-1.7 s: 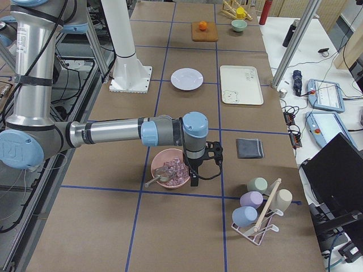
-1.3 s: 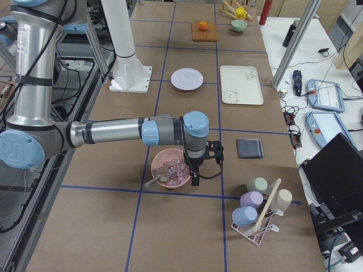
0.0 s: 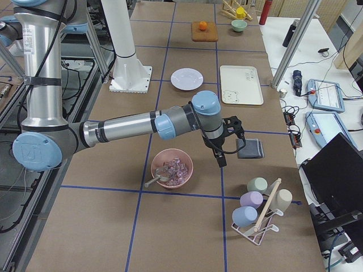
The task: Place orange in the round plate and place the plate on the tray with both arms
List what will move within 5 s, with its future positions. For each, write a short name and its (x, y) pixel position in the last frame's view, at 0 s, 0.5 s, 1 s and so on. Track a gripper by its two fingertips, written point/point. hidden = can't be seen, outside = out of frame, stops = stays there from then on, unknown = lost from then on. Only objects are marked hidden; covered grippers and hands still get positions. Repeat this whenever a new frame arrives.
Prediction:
orange: (202, 26) (202, 26) (202, 26) (202, 26) (202, 26) (202, 26) (203, 26) (204, 26) (204, 33) (204, 42) (204, 49)
robot's left gripper: outside outside (215, 8)/(212, 12) (209, 18)/(206, 22) (207, 20)/(203, 25) (205, 23)/(201, 27) (204, 25)/(201, 29) (204, 27)/(201, 30) (210, 27)/(207, 30) (214, 34)/(213, 38) (201, 53)/(201, 58)
robot's right gripper: (215, 148)/(222, 165) (218, 136)/(225, 152) (213, 113)/(215, 129) (208, 112)/(208, 127) (207, 113)/(207, 128) (207, 113)/(207, 128) (207, 114)/(207, 129) (207, 114)/(207, 129) (208, 110)/(208, 125) (210, 98)/(207, 112) (207, 89)/(202, 103)

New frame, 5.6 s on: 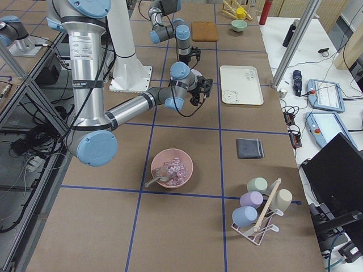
orange: hidden hidden hidden hidden hidden hidden hidden (185, 79) (187, 78) (188, 77) (194, 72)
white round plate: (187, 79) (187, 79) (187, 79) (187, 79) (187, 79) (187, 79) (187, 79) (187, 78) (189, 77) (190, 76) (194, 72)
robot's left gripper: (187, 73)/(187, 79) (187, 79)/(186, 86) (193, 66)/(192, 74) (211, 35)/(209, 43) (226, 4)/(221, 10) outside outside stops
robot's right gripper: (205, 89)/(200, 103) (204, 88)/(200, 103) (203, 87)/(199, 101) (199, 85)/(194, 99) (190, 81)/(184, 94) (182, 80)/(175, 92) (175, 77)/(169, 88) (174, 81)/(170, 88) (180, 83)/(177, 88) (183, 83)/(181, 86) (184, 77)/(183, 78)

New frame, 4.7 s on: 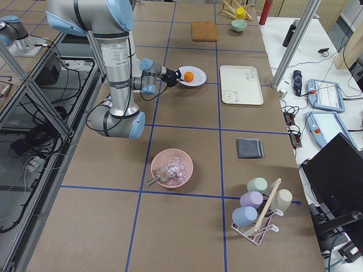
orange: (189, 76) (198, 68) (207, 60) (221, 62) (238, 70) (252, 77) (249, 78) (246, 80) stops
white round plate: (191, 76) (197, 68) (203, 60) (217, 62) (234, 69) (248, 76) (244, 78) (241, 80) stops
robot's right gripper: (183, 81)/(182, 83) (187, 73)/(186, 74) (194, 64)/(194, 65) (209, 60)/(208, 61) (231, 69)/(230, 70) (238, 76)/(237, 77) (232, 78)/(230, 80) (223, 75)/(217, 86) (223, 84)/(220, 94) (228, 98)/(229, 108) (226, 122)/(231, 135)

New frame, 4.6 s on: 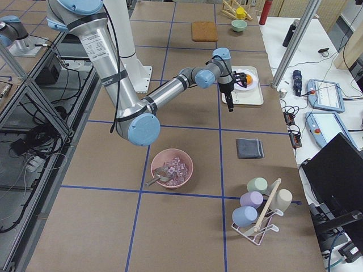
robot's right gripper: (228, 102)/(231, 112) (225, 128)/(230, 142) (211, 155)/(216, 174) (201, 168)/(205, 188) (199, 173)/(202, 193) (204, 169)/(210, 189) (205, 168)/(211, 187) (205, 167)/(211, 186) (206, 166)/(211, 185) stops

